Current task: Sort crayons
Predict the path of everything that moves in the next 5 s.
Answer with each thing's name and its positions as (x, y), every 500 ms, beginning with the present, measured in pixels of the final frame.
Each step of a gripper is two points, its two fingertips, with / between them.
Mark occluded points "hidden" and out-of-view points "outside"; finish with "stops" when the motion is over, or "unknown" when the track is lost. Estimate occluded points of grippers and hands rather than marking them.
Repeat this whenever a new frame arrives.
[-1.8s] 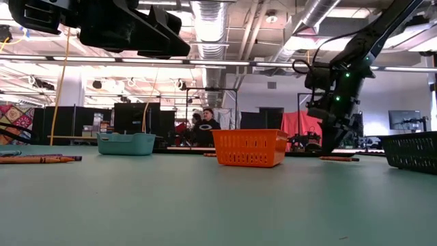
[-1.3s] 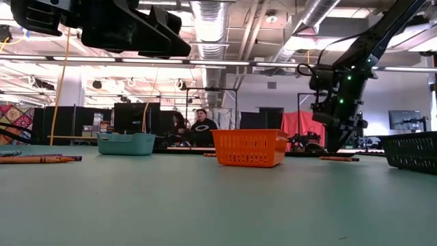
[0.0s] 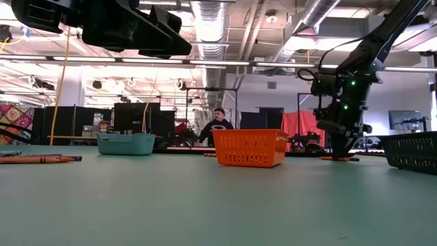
orange crayon: (336, 159) (333, 159) (331, 159) (296, 138) (264, 118) (250, 101) (252, 101) (256, 105) hidden hidden hidden
robot's left gripper: (188, 48)/(171, 43) (186, 46)/(169, 41) (186, 46)/(168, 41) (185, 49)/(168, 44) (178, 64)/(160, 61) (172, 76)/(153, 72) (173, 73)/(155, 68) (174, 72)/(156, 67) (174, 72)/(156, 68) (170, 79)/(151, 76) (170, 79)/(150, 77)
robot's right gripper: (334, 158)/(336, 158) (338, 166)/(340, 165) (335, 163)/(335, 163) (300, 144)/(300, 144) (268, 118)/(268, 118) (257, 104)/(257, 103) (257, 103)/(257, 103) (263, 110)/(261, 109) (263, 110)/(259, 106) (303, 131)/(304, 129) (334, 146)/(338, 144)

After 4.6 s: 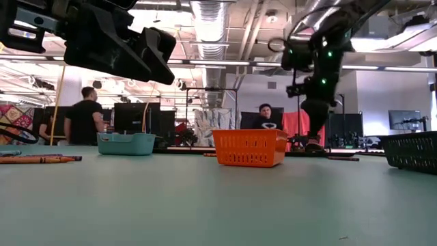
dark magenta crayon: (343, 159) (343, 159) (342, 159) (341, 159) (340, 159) (336, 157) (329, 149) (331, 135) (361, 122) (401, 112) (427, 114)
robot's left gripper: (170, 78)/(151, 76) (170, 79)/(150, 77) (171, 77)/(151, 75) (174, 72)/(155, 69) (176, 68)/(157, 64) (175, 68)/(156, 65) (175, 68)/(156, 65) (175, 68)/(156, 65) (175, 67)/(156, 65) (176, 66)/(156, 66) (177, 59)/(156, 57)
robot's right gripper: (310, 136)/(312, 133) (338, 148)/(342, 146) (340, 154)/(345, 153) (338, 154)/(343, 153) (337, 164)/(342, 163) (337, 162)/(337, 162) (326, 148)/(326, 148) (327, 134)/(327, 134) (355, 124)/(355, 124) (422, 113)/(422, 113) outside

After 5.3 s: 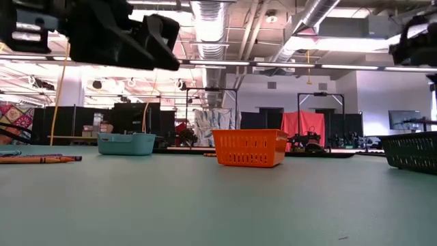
yellow-orange crayon: (27, 161) (27, 161) (27, 161) (27, 161) (27, 161) (27, 161) (26, 161) (25, 161) (24, 161) (20, 161) (16, 161)
robot's left gripper: (176, 65)/(156, 65) (163, 103)/(150, 108) (103, 102)/(98, 104) (68, 129)/(64, 130) (38, 132)/(26, 134) (21, 154)/(6, 159) (21, 157)/(5, 162) (22, 154)/(5, 154) (38, 149)/(23, 152) (35, 162)/(17, 167) (22, 167)/(21, 167)
robot's right gripper: outside (436, 134)/outside (372, 102)/(376, 102) (338, 72)/(339, 73) stops

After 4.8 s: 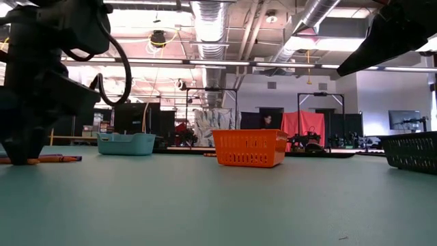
yellow-orange crayon: (14, 161) (20, 161) (44, 154) (105, 137) (174, 104) (225, 70) hidden hidden hidden hidden hidden
robot's left gripper: (25, 165)/(16, 166) (24, 167)/(23, 167) (65, 154)/(65, 154) (115, 136)/(115, 136) (206, 79)/(206, 79) (239, 61)/(239, 61) (263, 103)/(263, 103) (256, 117)/(261, 115) (210, 90)/(201, 87) (83, 77)/(54, 68) (33, 129)/(8, 135)
robot's right gripper: (338, 71)/(339, 72) (339, 72)/(339, 72) (339, 72)/(339, 73) (339, 72)/(339, 73) (339, 72)/(339, 73) (339, 72)/(339, 73) (341, 71)/(341, 72) (341, 71)/(341, 72) (342, 72)/(342, 73) (338, 96)/(337, 93) (333, 100)/(334, 97)

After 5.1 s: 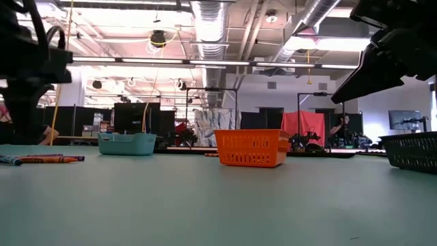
teal crayon: (5, 159) (9, 161) (15, 160) (15, 160) (13, 160) (23, 159) (45, 150) (113, 115) (144, 111) (137, 118) (132, 121)
robot's left gripper: (24, 136)/outside (4, 156)/outside (22, 150)/(3, 155) (35, 153)/(19, 156) (31, 167)/(15, 170) (30, 166)/(28, 167) (58, 154)/(58, 154) (140, 105)/(140, 105) (160, 110)/(160, 110) (149, 116)/(149, 116) (142, 119)/(142, 119)
robot's right gripper: (333, 100)/(334, 97) (333, 100)/(333, 97) (327, 101)/(329, 98) (327, 101)/(328, 98) (328, 102)/(329, 99) (329, 103)/(330, 100) (329, 103)/(330, 100) (328, 103)/(329, 100) (327, 102)/(328, 99) (325, 100)/(326, 98) (322, 97)/(323, 95)

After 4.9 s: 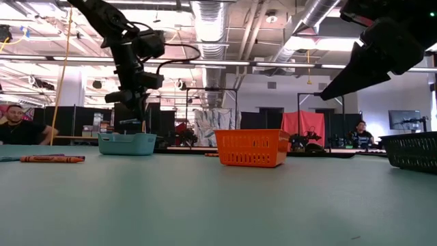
purple crayon: (57, 158) (57, 158) (57, 158) (57, 158) (57, 158) (57, 158) (57, 158) (57, 158) (80, 148) (109, 135) (151, 110)
robot's left gripper: (143, 119)/(143, 119) (145, 117)/(143, 119) (146, 116)/(144, 120) (130, 123)/(125, 125) (104, 120)/(96, 120) (77, 142)/(68, 145) (74, 153)/(66, 156) (72, 159)/(70, 160) (73, 162)/(73, 162) (109, 140)/(109, 140) (163, 113)/(163, 113)

